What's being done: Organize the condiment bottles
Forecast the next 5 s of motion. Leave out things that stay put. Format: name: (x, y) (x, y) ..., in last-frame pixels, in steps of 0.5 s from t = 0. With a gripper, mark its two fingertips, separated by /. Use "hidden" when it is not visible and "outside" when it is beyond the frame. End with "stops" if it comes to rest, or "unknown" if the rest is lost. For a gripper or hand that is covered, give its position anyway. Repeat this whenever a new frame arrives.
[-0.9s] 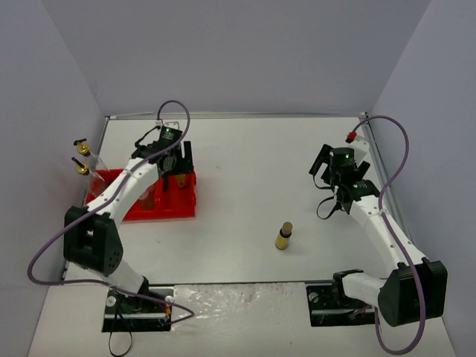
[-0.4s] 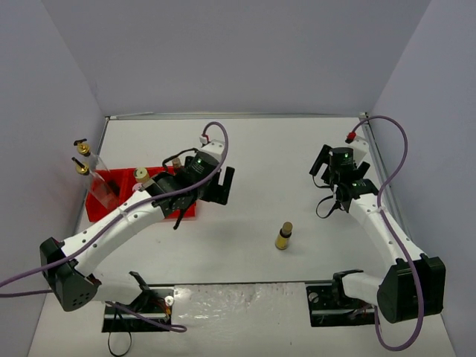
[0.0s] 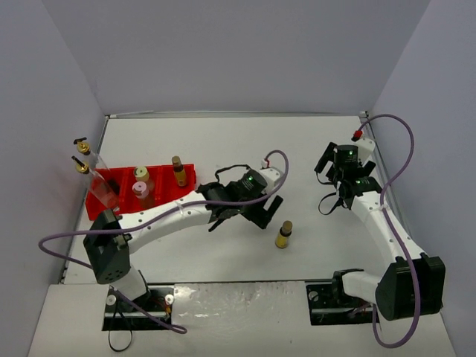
yellow-label bottle with tan cap: (284, 235) (284, 235) (285, 237) (272, 225) (203, 196) (167, 190) (176, 191) (180, 189) stops
robot's left gripper: (250, 206)/(270, 220) (280, 219)/(296, 238) (284, 229)/(295, 242) (276, 221)/(283, 228) (201, 169)/(211, 170) (162, 187)/(172, 185) (171, 186)/(180, 185) (176, 184)/(185, 183) (170, 184)/(188, 182) (162, 175)/(182, 173) (158, 159)/(182, 160)

